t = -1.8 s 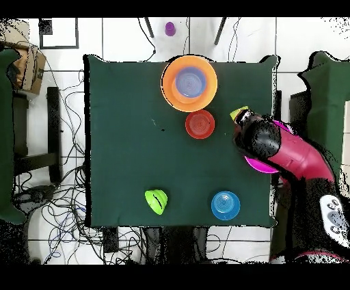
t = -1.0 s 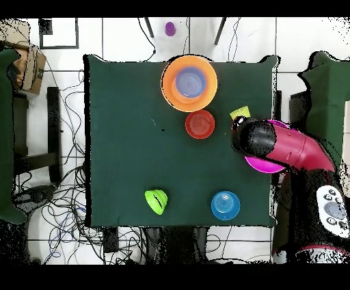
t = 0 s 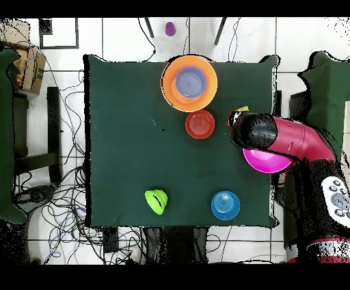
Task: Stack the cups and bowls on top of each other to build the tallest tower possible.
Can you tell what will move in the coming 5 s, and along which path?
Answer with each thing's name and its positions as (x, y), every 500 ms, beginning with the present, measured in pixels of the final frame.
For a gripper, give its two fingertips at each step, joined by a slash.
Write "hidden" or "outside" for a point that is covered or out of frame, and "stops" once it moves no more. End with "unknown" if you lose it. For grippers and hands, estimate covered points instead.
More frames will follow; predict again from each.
gripper: (239, 117)/(250, 120) (237, 114)/(248, 117) (231, 111)/(242, 113) (227, 113)/(237, 115) (233, 118)/(243, 121) (254, 115)/(266, 119) (256, 115)/(268, 119) (254, 119)/(266, 123) (254, 137)/(265, 142) (254, 144)/(265, 149) (239, 138)/(250, 141)

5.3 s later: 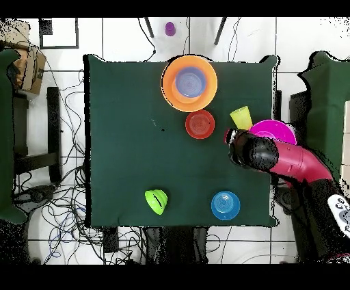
gripper: (232, 132)/(243, 135) (231, 131)/(241, 131) (228, 126)/(238, 125) (230, 124)/(241, 123) (242, 120)/(254, 119) (245, 126)/(257, 125) (236, 128)/(248, 127) (233, 129)/(245, 128) (236, 130)/(247, 129) (238, 130)/(249, 129) (235, 131)/(244, 130)

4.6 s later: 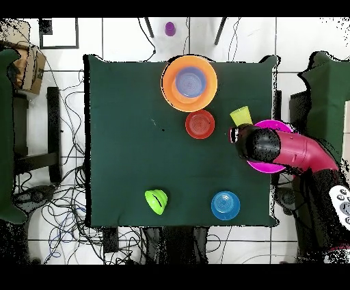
gripper: (237, 129)/(249, 129) (236, 131)/(242, 131) (237, 132)/(237, 132) (239, 132)/(239, 132) (261, 130)/(261, 130) (267, 134)/(267, 134) (253, 131)/(253, 131) (242, 130)/(247, 130) (237, 132)/(248, 133) (237, 134)/(247, 134) (238, 134)/(249, 135)

